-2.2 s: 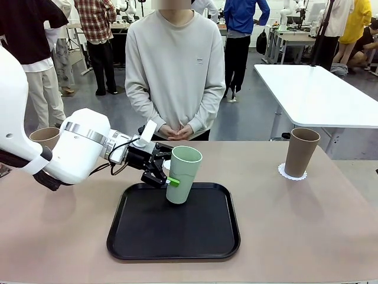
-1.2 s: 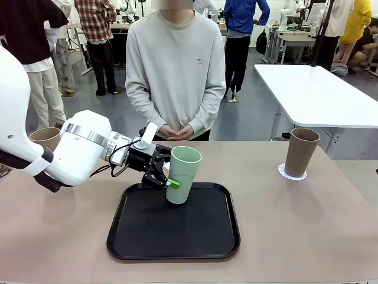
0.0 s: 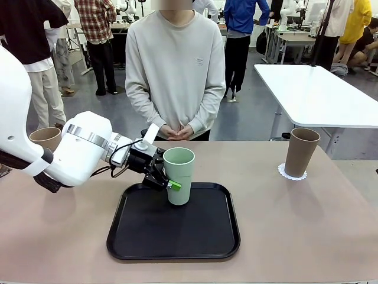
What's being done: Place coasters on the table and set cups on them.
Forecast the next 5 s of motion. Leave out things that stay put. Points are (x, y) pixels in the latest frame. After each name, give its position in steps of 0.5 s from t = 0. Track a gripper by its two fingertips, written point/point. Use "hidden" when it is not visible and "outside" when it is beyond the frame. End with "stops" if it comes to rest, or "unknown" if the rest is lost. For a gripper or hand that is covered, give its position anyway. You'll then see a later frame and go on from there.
light green cup: (179, 175) (178, 175) (177, 160) (176, 144) (174, 128) (176, 122) (179, 122) (178, 124) (176, 125) (176, 130) (176, 134)
robot's left gripper: (182, 185)/(185, 173) (180, 188)/(186, 170) (179, 157)/(187, 138) (175, 156)/(184, 138) (175, 139)/(181, 124) (178, 129)/(183, 118) (178, 133)/(184, 121) (177, 134)/(184, 122) (176, 135)/(183, 123) (175, 140)/(184, 128) (176, 144)/(184, 132)

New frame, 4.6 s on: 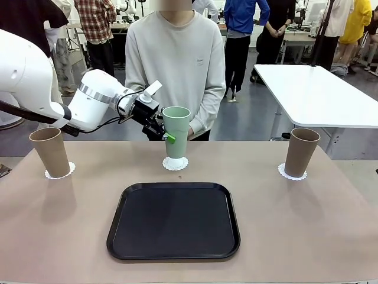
light green cup: (176, 131) (177, 134) (177, 134) (177, 134) (177, 134) (176, 138) (175, 139) (175, 141) stops
robot's left gripper: (175, 141)/(184, 130) (176, 144)/(184, 132) (176, 142)/(184, 131) (176, 143)/(184, 132) (176, 143)/(184, 132) (175, 146)/(182, 136) (174, 147)/(181, 136) (174, 149)/(181, 139) stops

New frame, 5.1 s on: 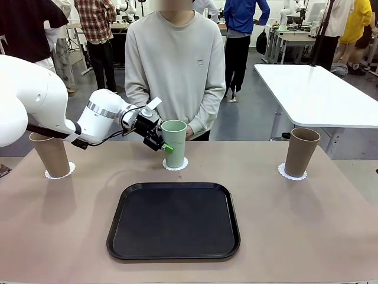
robot's left gripper: (173, 152)/(181, 140) (169, 153)/(179, 141) (165, 154)/(175, 141) (161, 158)/(171, 146) (149, 154)/(156, 144) (119, 138)/(118, 126) (124, 129)/(118, 121) (123, 134)/(118, 126) (130, 126)/(120, 121) (65, 144)/(53, 150) (24, 110)/(29, 134)

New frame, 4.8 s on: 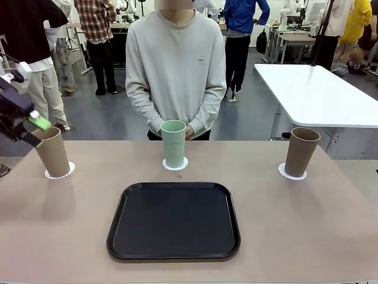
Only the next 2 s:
robot's left gripper: (47, 130)/(39, 146) outside/(1, 127) outside/(9, 118) (1, 90)/(11, 118) (4, 92)/(13, 120)

